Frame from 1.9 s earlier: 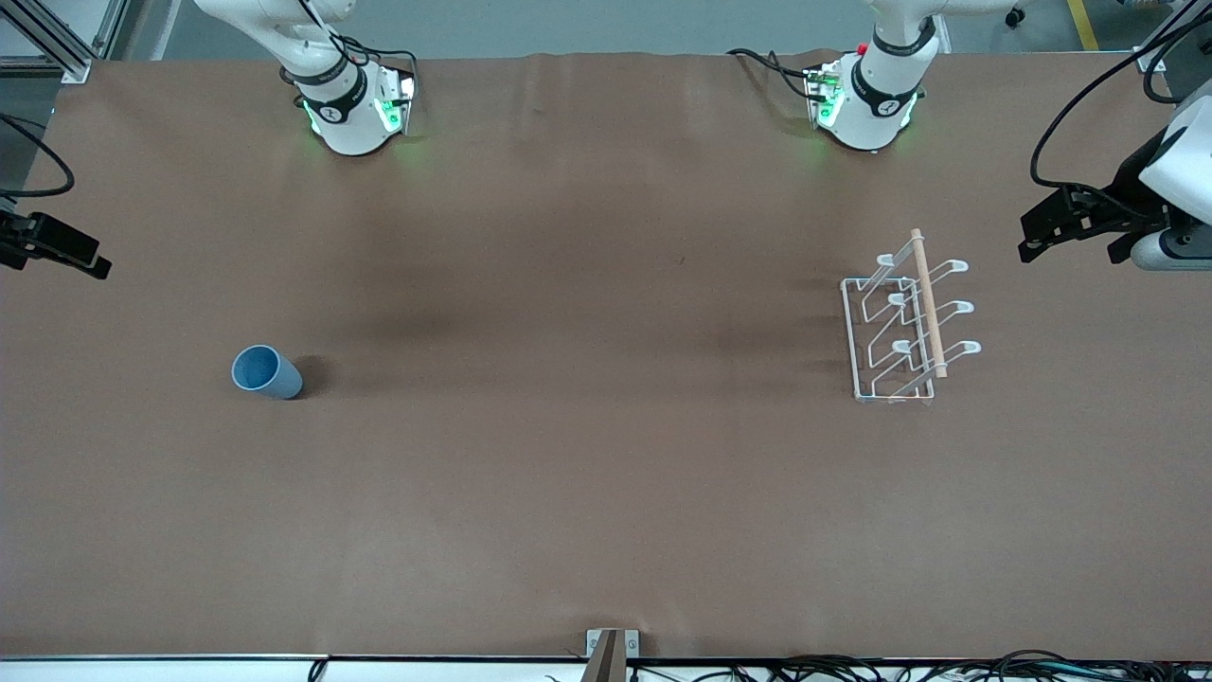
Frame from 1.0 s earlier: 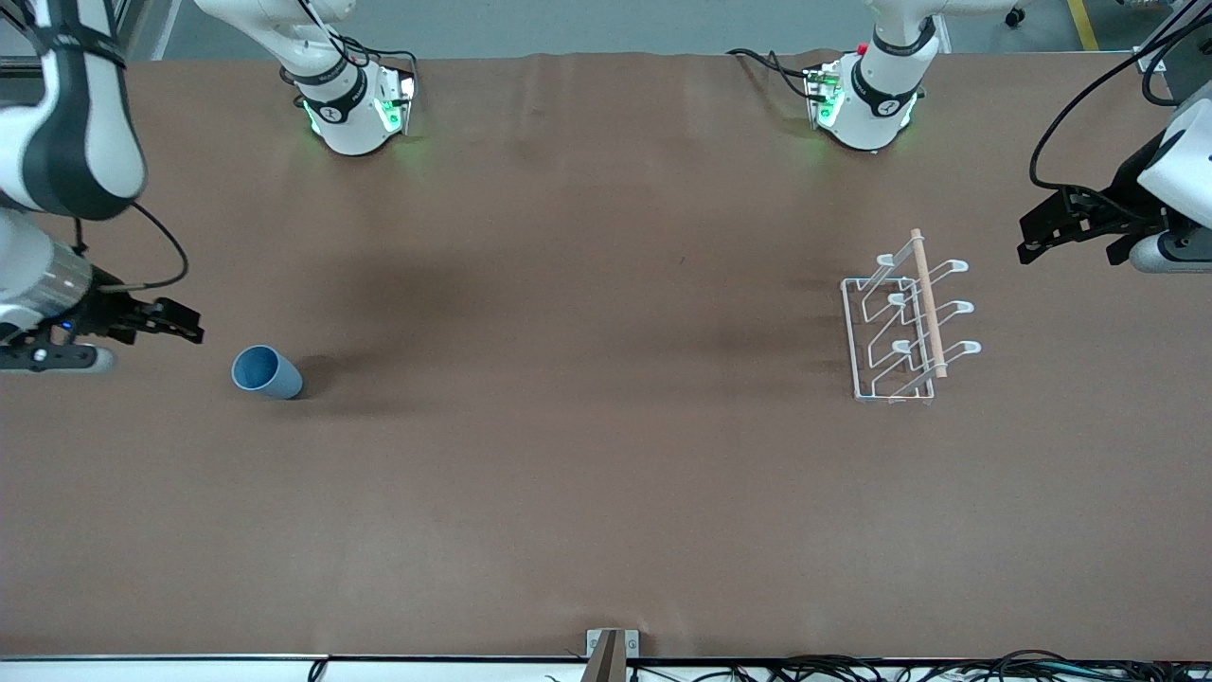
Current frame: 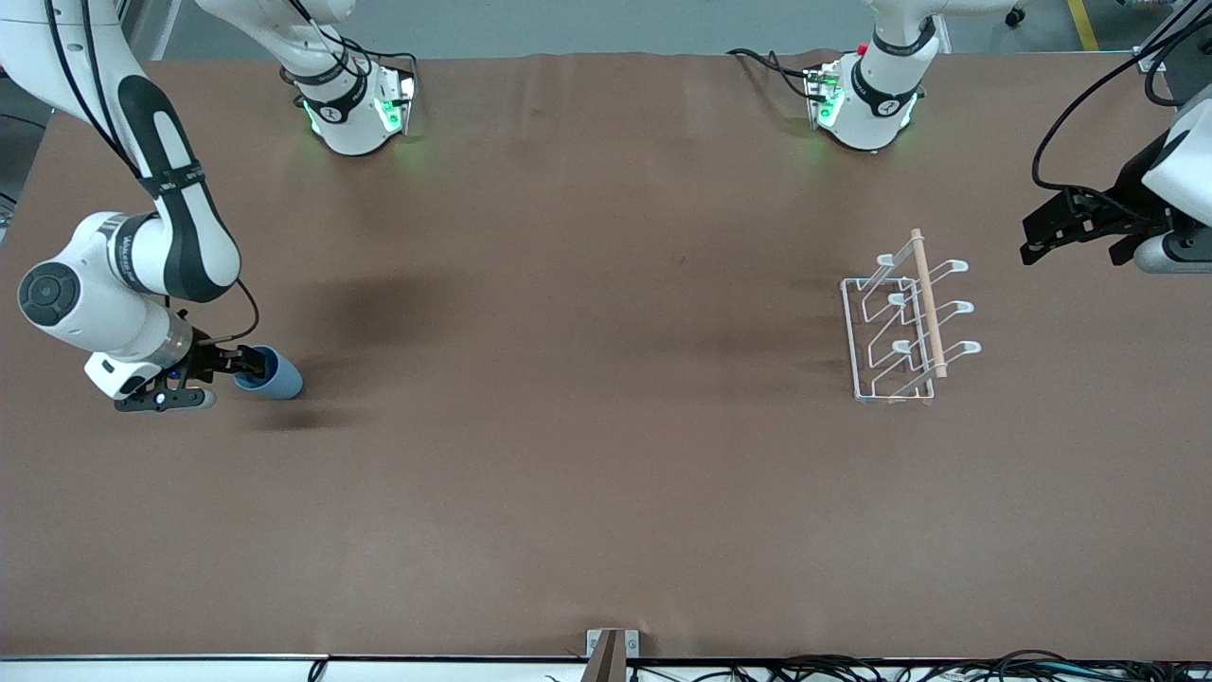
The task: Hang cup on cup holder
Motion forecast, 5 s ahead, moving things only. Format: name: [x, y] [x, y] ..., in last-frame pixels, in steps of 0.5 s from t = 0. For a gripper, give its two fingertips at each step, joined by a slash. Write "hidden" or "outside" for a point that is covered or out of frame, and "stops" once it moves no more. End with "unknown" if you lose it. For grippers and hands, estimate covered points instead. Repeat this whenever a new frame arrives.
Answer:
blue cup: [267, 371] [267, 371] [269, 366] [279, 357] [341, 330] [430, 296] [516, 262] [567, 239] [575, 232] stops
robot's left gripper: [1027, 258]/[1110, 258] [1025, 261]/[1107, 261] [1025, 262]/[1107, 262] [1025, 262]/[1107, 262] [1021, 267]/[1102, 267] [1021, 267]/[1102, 267] [1022, 264]/[1106, 270] [987, 242]/[1066, 283] [864, 221]/[919, 278] [744, 220]/[767, 285] [639, 188]/[645, 251]
robot's right gripper: [208, 375]/[256, 371] [224, 378]/[259, 375] [246, 371]/[249, 371] [248, 361]/[251, 361] [312, 335]/[314, 335] [421, 294]/[421, 294] [510, 261]/[510, 261] [558, 237]/[558, 237] [564, 231]/[564, 231] stops

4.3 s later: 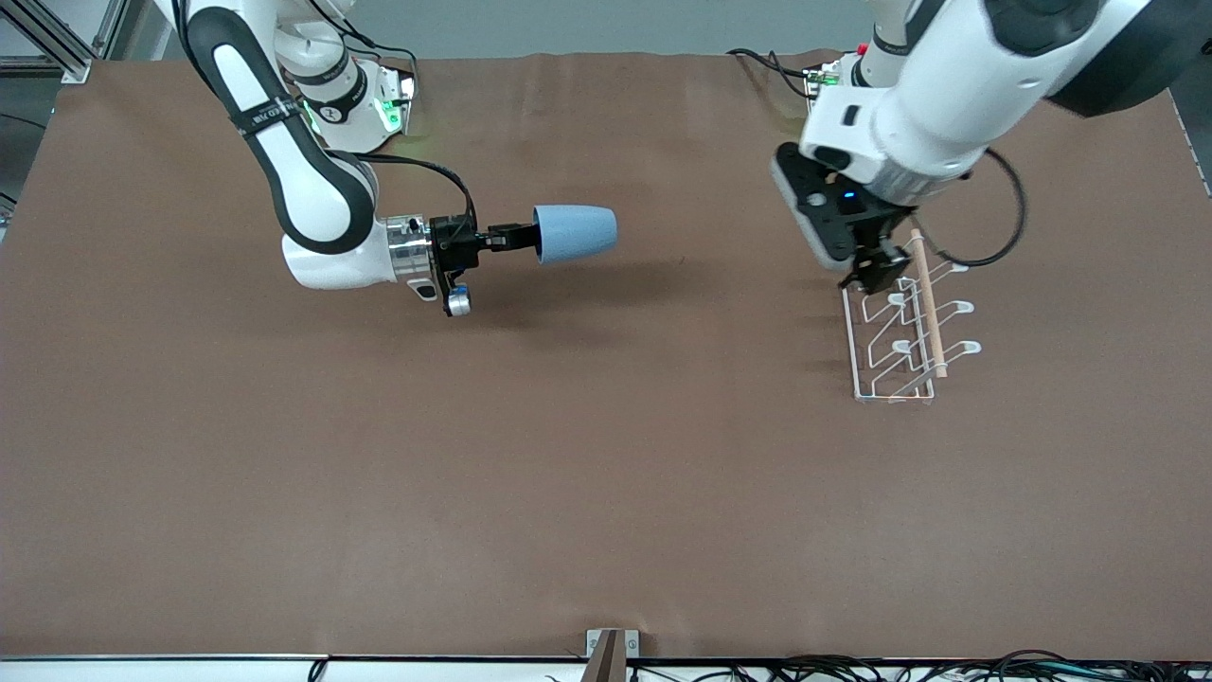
blue cup: [576, 231] [576, 231] [576, 231] [575, 226] [572, 221] [570, 220] [570, 220] [580, 223] [625, 234] [700, 251] [797, 280]
robot's left gripper: [805, 220]/[840, 283] [678, 203]/[689, 267] [616, 181]/[620, 244] [590, 191]/[595, 252] [577, 192]/[584, 252] [579, 190]/[586, 248] [582, 201]/[587, 245] [588, 207]/[593, 252] [617, 211]/[620, 255] [713, 237]/[712, 282] [822, 264]/[821, 312]
robot's right gripper: [564, 230]/[564, 230] [564, 229]/[565, 229] [564, 229]/[565, 229] [568, 222]/[568, 222] [570, 216]/[570, 217] [570, 216]/[571, 216] [571, 216]/[571, 217] [568, 215]/[572, 216] [521, 227]/[531, 227] [407, 271]/[428, 267] [272, 311]/[319, 309]

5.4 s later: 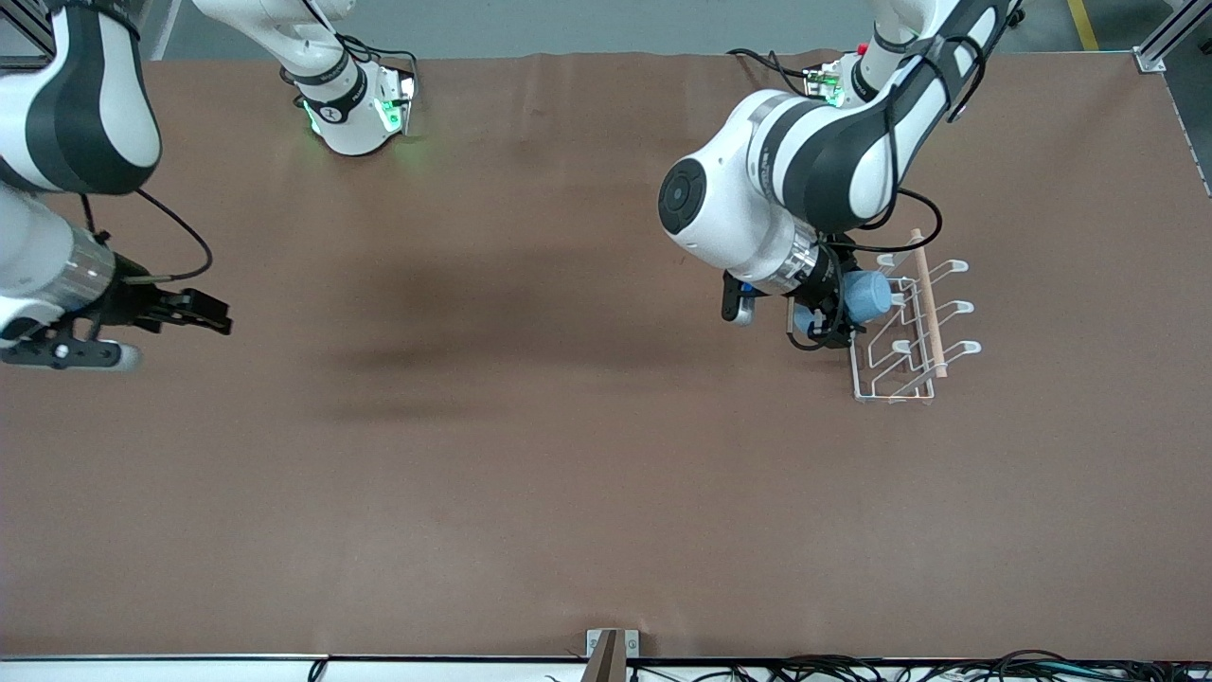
blue cup: [846, 301] [885, 300] [922, 308] [931, 322] [916, 334] [908, 339] [904, 343] [891, 349] stops
robot's left gripper: [862, 282]/[861, 330] [907, 285]/[903, 334] [948, 293]/[948, 341] [950, 306]/[950, 352] [935, 317]/[936, 360] [929, 319]/[930, 361] [929, 320]/[931, 364] [928, 317]/[932, 371] [943, 322]/[968, 376] [971, 304]/[1019, 355] [989, 269]/[1064, 306]
robot's right gripper: [162, 325]/[225, 326] [60, 258]/[137, 269] [22, 219]/[103, 233] [7, 219]/[90, 233] outside/[75, 241] outside/[72, 235] [2, 217]/[82, 232] stops

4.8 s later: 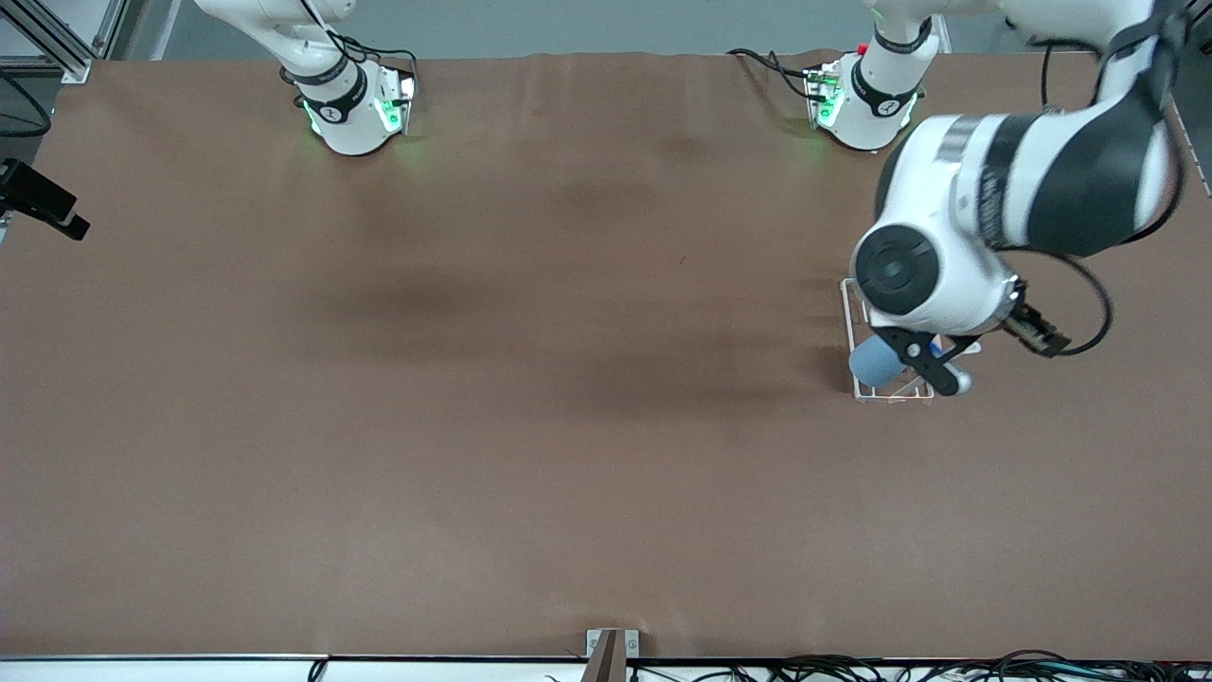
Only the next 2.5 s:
robot's left gripper: [986, 283]/[1047, 329] [1026, 260]/[1116, 284] [1115, 202]/outside [1127, 187]/outside [1096, 207]/[1182, 199] [1049, 259]/[1129, 254]

